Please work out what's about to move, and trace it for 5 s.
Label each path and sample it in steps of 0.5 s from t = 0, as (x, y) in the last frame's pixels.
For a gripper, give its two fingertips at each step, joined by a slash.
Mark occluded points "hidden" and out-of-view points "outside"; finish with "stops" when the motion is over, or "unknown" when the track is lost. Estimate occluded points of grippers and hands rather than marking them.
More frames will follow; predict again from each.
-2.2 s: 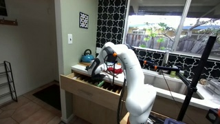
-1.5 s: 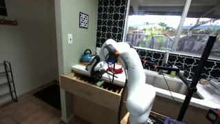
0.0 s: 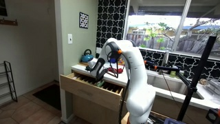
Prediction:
gripper: (102, 81)/(102, 81) (101, 82)/(101, 82) (101, 82)/(101, 82) (101, 82)/(101, 82) (98, 83)/(98, 83) (94, 79)/(92, 80) (91, 80)/(84, 82) (90, 84)/(82, 85) (90, 86)/(82, 87) stops

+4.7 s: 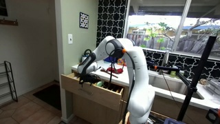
gripper: (91, 86)/(83, 87) (91, 87)/(83, 88) (90, 82)/(82, 83) (94, 81)/(88, 84) (93, 86)/(89, 89) (93, 87)/(89, 90) (93, 86)/(88, 89) (96, 82)/(91, 85) (103, 80)/(96, 82) (102, 83)/(100, 84) (100, 84)/(100, 84)

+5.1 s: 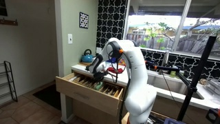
wooden drawer: (89, 93) (89, 93) (89, 93) (89, 93) (89, 93) (89, 93) (90, 92) (92, 90) (94, 88) (96, 87) (96, 87)
light green utensil: (98, 85) (98, 86) (97, 85) (98, 85) (98, 85) (98, 85) (98, 85) (100, 83) (101, 82) hidden hidden
gripper: (100, 84)/(100, 84) (100, 84)/(100, 84) (97, 80)/(94, 82) (97, 80)/(91, 84) (91, 81)/(87, 85) (87, 82)/(83, 88) (88, 81)/(85, 87) (92, 78)/(89, 85) (96, 76)/(91, 82) (97, 75)/(91, 79) (100, 72)/(93, 73)

